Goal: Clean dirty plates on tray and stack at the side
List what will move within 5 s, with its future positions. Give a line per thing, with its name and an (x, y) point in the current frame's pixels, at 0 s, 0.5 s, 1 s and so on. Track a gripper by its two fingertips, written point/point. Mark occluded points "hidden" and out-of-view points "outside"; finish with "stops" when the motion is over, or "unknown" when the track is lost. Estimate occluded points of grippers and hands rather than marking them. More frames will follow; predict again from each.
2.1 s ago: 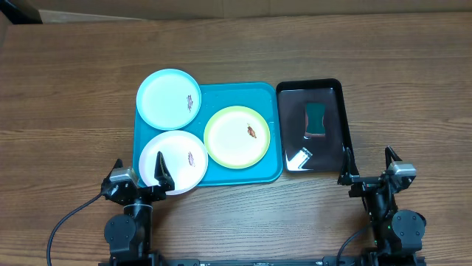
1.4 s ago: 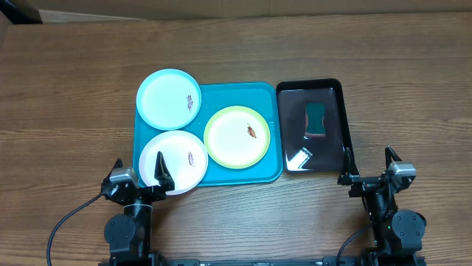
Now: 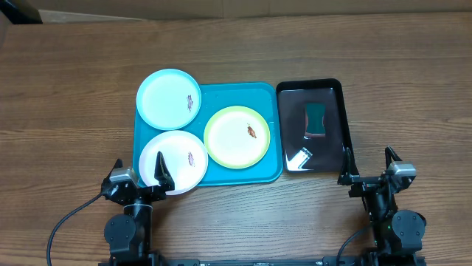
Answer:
robot's left gripper: (121, 161)/(158, 154) (121, 161)/(158, 154) (121, 161)/(158, 154) (121, 161)/(158, 154) (121, 161)/(158, 154) (121, 161)/(159, 154) (131, 156)/(171, 155) (136, 126)/(177, 120) (167, 130)/(167, 130) (183, 125)/(200, 122) (187, 125)/(201, 122)
robot's right gripper: (347, 150)/(386, 148) (347, 149)/(386, 148) (347, 149)/(386, 148) (347, 149)/(386, 148) (347, 150)/(386, 148) (346, 149)/(385, 146) (342, 150)/(379, 145) (347, 113)/(388, 115) (345, 112)/(365, 115) (310, 123)/(331, 124) (307, 114)/(329, 115)

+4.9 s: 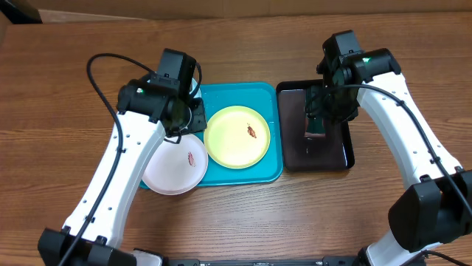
yellow plate: (237, 137) (237, 137) (237, 137) (237, 135) (239, 127) stops
robot's left gripper: (186, 125)/(200, 122) (192, 131)/(206, 129) (199, 131)/(209, 130) (204, 132)/(204, 132) stops

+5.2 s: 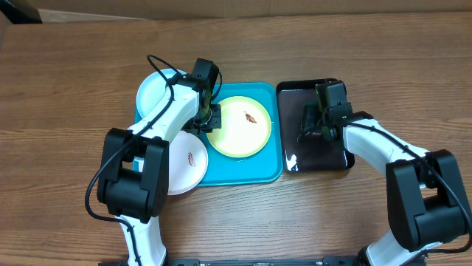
green sponge: (313, 120) (314, 120) (321, 115) (322, 124) (319, 138) (318, 140) (317, 140) (319, 127) (319, 128) (318, 139) (318, 141)
robot's right gripper: (306, 116)/(323, 118) (308, 117)/(321, 119) (320, 108)/(321, 108) (321, 122)/(321, 122) (307, 138)/(328, 139) (309, 139)/(325, 140) (313, 140)/(319, 140) (318, 122)/(319, 122) (319, 127)/(319, 127) (312, 142)/(324, 142) (311, 141)/(324, 141)

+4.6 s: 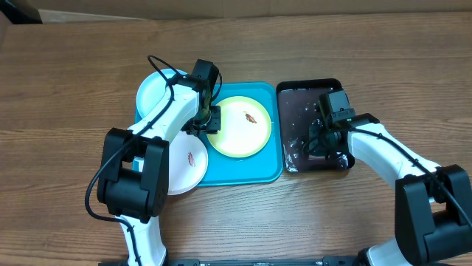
green sponge: (318, 141) (318, 141) (318, 141) (320, 125) (321, 117) (319, 123) (312, 125) (311, 116) (313, 110) (312, 112) (292, 102)
robot's left gripper: (199, 132)/(210, 132) (199, 132)/(210, 132) (199, 132)/(210, 132) (199, 132)/(210, 132) (205, 131)/(205, 131) (207, 130)/(207, 130) stops
robot's right gripper: (310, 141)/(325, 141) (312, 141)/(323, 141) (313, 143)/(323, 143) (319, 125)/(319, 125) (322, 114)/(322, 114) (318, 132)/(318, 132) (310, 115)/(310, 115) (313, 128)/(313, 128) (309, 111)/(309, 111) (313, 112)/(314, 112) (300, 93)/(300, 93)

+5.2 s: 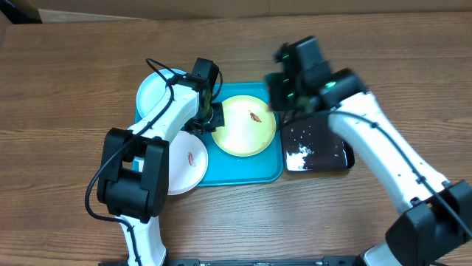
green sponge: (279, 94) (255, 116) (255, 121) (254, 123) (253, 124) (244, 123) (256, 120) (308, 115) (318, 117) stops
robot's right gripper: (272, 96)/(272, 96) (264, 111)/(264, 111) (264, 117)/(264, 117) (259, 118)/(259, 118) (255, 120)/(255, 120) (236, 134)/(236, 134) (253, 109)/(253, 109) (313, 112)/(314, 112) (309, 115)/(330, 114) (343, 89)/(367, 95) (365, 87)/(398, 101)

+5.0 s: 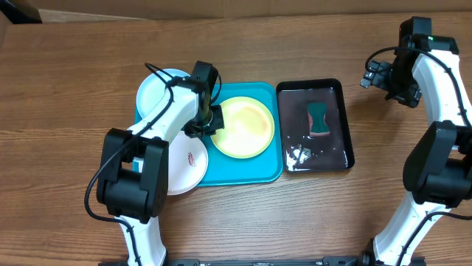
yellow plate: (242, 127) (242, 96) (264, 82) (298, 86) (313, 88) (314, 87) (315, 90) (305, 87) (232, 58) (91, 72) (68, 92)
robot's left gripper: (210, 134)/(210, 134) (206, 95)/(207, 95) (234, 79)/(234, 79) (271, 83)/(271, 83) (299, 90)/(299, 90) (296, 86)/(296, 86) (295, 86)/(295, 86) (288, 88)/(288, 88) (194, 60)/(194, 60) (54, 93)/(54, 93) (48, 121)/(48, 120)

